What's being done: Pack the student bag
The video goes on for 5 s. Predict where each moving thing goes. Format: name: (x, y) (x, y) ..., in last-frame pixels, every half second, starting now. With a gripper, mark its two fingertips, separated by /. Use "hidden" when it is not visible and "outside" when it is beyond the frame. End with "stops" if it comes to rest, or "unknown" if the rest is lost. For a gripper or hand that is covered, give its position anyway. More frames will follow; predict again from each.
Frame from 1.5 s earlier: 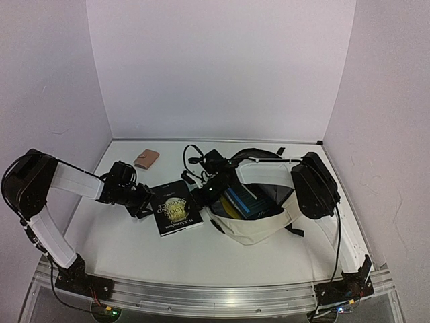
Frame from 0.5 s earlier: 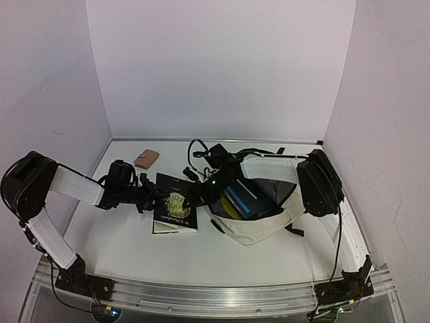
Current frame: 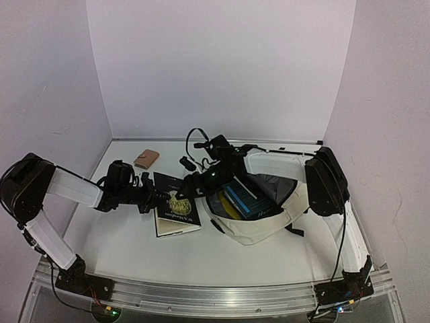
black book with gold moon: (177, 204) (183, 193) (189, 182) (196, 170) (203, 161) (207, 159) (210, 159) (206, 178) (218, 202) (230, 201) (234, 194)
left gripper: (171, 196)/(167, 201) (175, 184)/(172, 190) (180, 172)/(177, 178) (185, 160)/(182, 166) (180, 149)/(175, 164) (183, 152)/(179, 170) (190, 155)/(188, 166) (189, 174)/(188, 179) (203, 197)/(202, 200) (214, 196)/(214, 200) (219, 190)/(218, 193)
right gripper: (176, 196)/(188, 200) (189, 186)/(199, 192) (202, 175)/(210, 184) (215, 164)/(222, 177) (221, 155)/(227, 166) (225, 155)/(231, 162) (230, 157)/(235, 165) (242, 164)/(247, 169) (252, 179)/(257, 182) (250, 183)/(254, 186) (251, 175)/(254, 178)

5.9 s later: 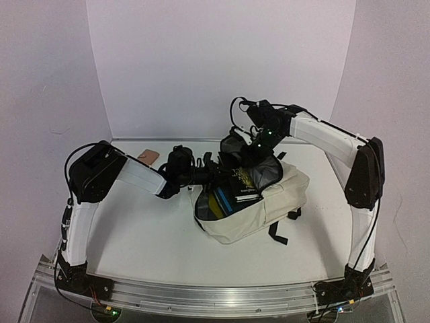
black book with gold moon: (239, 184) (236, 193) (234, 193) (235, 193) (237, 192) (241, 193) (240, 194) (239, 194) stops
left gripper: (232, 172)/(231, 175) (231, 172)/(226, 181) (209, 174)/(194, 179) (205, 183)/(195, 186) (205, 180)/(201, 182) (204, 165)/(202, 167) (205, 163)/(203, 165) (205, 164)/(203, 166) (206, 164)/(204, 166) stops
right gripper: (241, 164)/(244, 166) (243, 171)/(246, 173) (247, 174)/(250, 177) (248, 174)/(251, 177) (250, 174)/(254, 177) (256, 178)/(259, 180) (262, 176)/(265, 179) (268, 173)/(272, 176) (272, 171)/(275, 173) (247, 182)/(249, 184) (255, 185)/(257, 188)

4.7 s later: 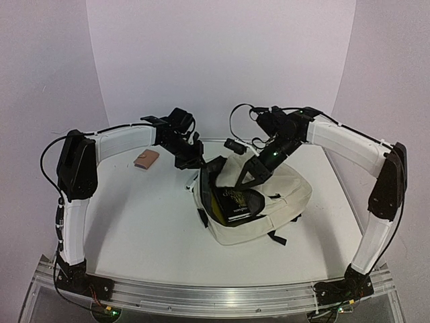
black book with gold moon: (236, 194) (236, 196) (240, 196) (251, 196) (253, 196) hidden hidden hidden hidden hidden hidden
cream backpack: (250, 198) (250, 198) (252, 198) (258, 195) (260, 194) stops
left gripper: (206, 164)/(204, 166) (205, 169)/(203, 171) (211, 175)/(209, 177) (217, 178)/(215, 180) (217, 179)/(215, 181) (217, 181)/(215, 184) (216, 184)/(214, 186) (221, 182)/(219, 184) (228, 179)/(226, 181) (235, 176)/(234, 178) (240, 179)/(239, 181)
right gripper: (235, 188)/(237, 190) (265, 184)/(267, 186) (274, 189)/(276, 191) (281, 174)/(283, 176) (276, 184)/(279, 186) (267, 197)/(269, 199) (258, 210)/(260, 212) (265, 205)/(268, 207) (281, 191)/(283, 193) (297, 178)/(299, 180) (303, 192)/(305, 194)

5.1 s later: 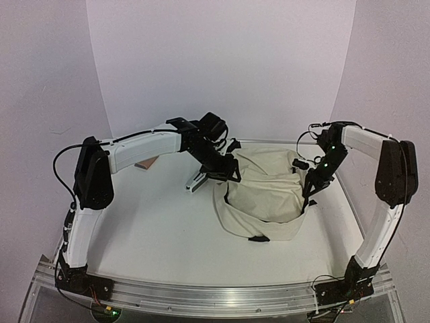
cream backpack: (262, 192) (259, 193) (242, 198) (233, 193) stops
left gripper: (241, 180)/(239, 182) (240, 179)/(239, 181) (242, 185)/(240, 187) (239, 188)/(237, 190) (245, 185)/(243, 188) (252, 200)/(250, 202) (254, 202)/(252, 204) stops
right gripper: (303, 195)/(305, 197) (297, 191)/(299, 193) (270, 193)/(272, 195) (251, 186)/(253, 188) (256, 178)/(258, 181) (266, 185)/(268, 187) (267, 193)/(269, 195) (264, 198)/(275, 199) (262, 200)/(276, 202) stops

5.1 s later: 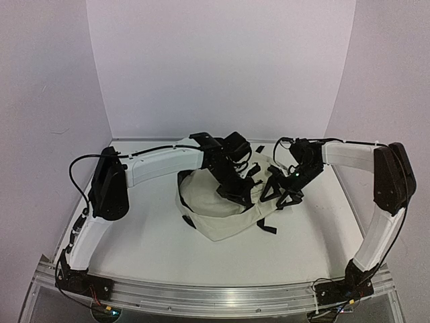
cream backpack: (232, 193) (233, 192) (234, 192) (241, 189) (246, 185) (247, 184) (252, 183) (257, 179) stops
left gripper: (253, 205)/(251, 207) (256, 202)/(254, 204) (250, 207)/(248, 209) (244, 209)/(242, 211) (257, 202)/(255, 204) (260, 202)/(258, 204) (250, 205)/(248, 207) (251, 201)/(249, 203) (254, 194)/(252, 196) (254, 193)/(252, 195) (241, 189)/(239, 191)
right gripper: (260, 200)/(277, 206) (256, 194)/(266, 202) (263, 193)/(269, 195) (274, 190)/(279, 194) (281, 188)/(291, 198) (270, 195)/(279, 203) (279, 198)/(284, 202) (296, 186)/(299, 188) (292, 180)/(305, 184) (272, 195)/(282, 198) (272, 202)/(276, 205)

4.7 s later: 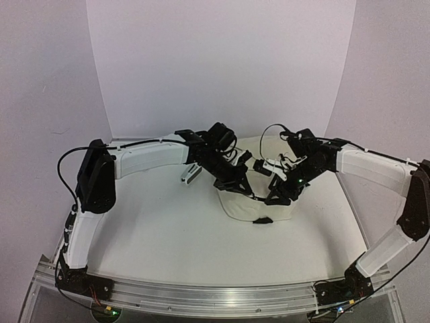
cream backpack: (259, 179) (261, 180) (263, 182) (264, 183) (265, 183) (266, 184) (268, 187) (264, 189) (261, 189) (260, 192) (257, 198)
left gripper: (253, 194)/(251, 196) (236, 187)/(234, 189) (227, 184)/(225, 186) (232, 184)/(230, 186) (233, 183)/(231, 185) (229, 182)/(227, 184) (227, 183)/(225, 185) (216, 173)/(210, 176) (218, 174)/(205, 180) (225, 188)/(219, 191) (224, 174)/(221, 177)
right gripper: (265, 202)/(269, 205) (276, 202)/(280, 205) (284, 207)/(288, 209) (264, 203)/(273, 208) (247, 195)/(258, 202) (259, 198)/(263, 201) (270, 207)/(273, 210) (256, 208)/(261, 211) (273, 180)/(277, 183) (285, 197)/(287, 200) (257, 209)/(260, 212)

